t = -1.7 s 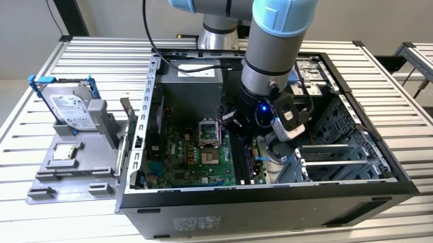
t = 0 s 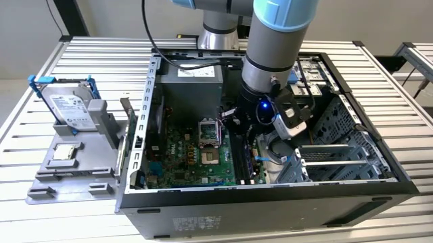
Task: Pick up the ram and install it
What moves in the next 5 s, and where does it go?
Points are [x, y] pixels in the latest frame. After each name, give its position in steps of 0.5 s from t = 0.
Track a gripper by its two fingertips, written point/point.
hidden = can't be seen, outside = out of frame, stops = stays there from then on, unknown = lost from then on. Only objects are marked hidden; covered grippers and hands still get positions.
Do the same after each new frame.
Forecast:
robot gripper: [244, 145]/[249, 146] [245, 138]/[250, 140] [246, 134]/[251, 135] [246, 132]/[251, 133] stops

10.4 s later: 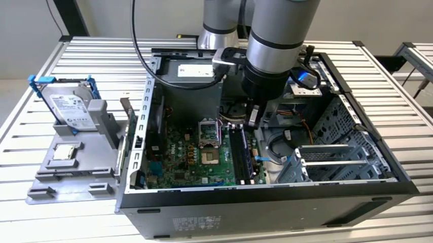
robot gripper: [249, 133]/[251, 130] [249, 133]/[251, 130] [250, 133]/[250, 130] [250, 133]/[250, 130] [251, 134]/[250, 130] [251, 136]/[250, 133] [251, 140]/[251, 136] [251, 143]/[251, 140] [252, 146]/[251, 143] stops

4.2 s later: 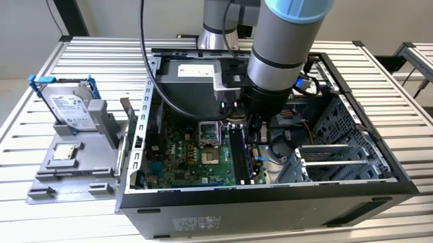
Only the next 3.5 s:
robot gripper: [252, 148]/[251, 144] [252, 148]/[251, 144] [252, 148]/[251, 144] [252, 148]/[252, 144] [252, 148]/[252, 144] [253, 145]/[253, 141] [255, 141]/[254, 138] [256, 137]/[255, 134]

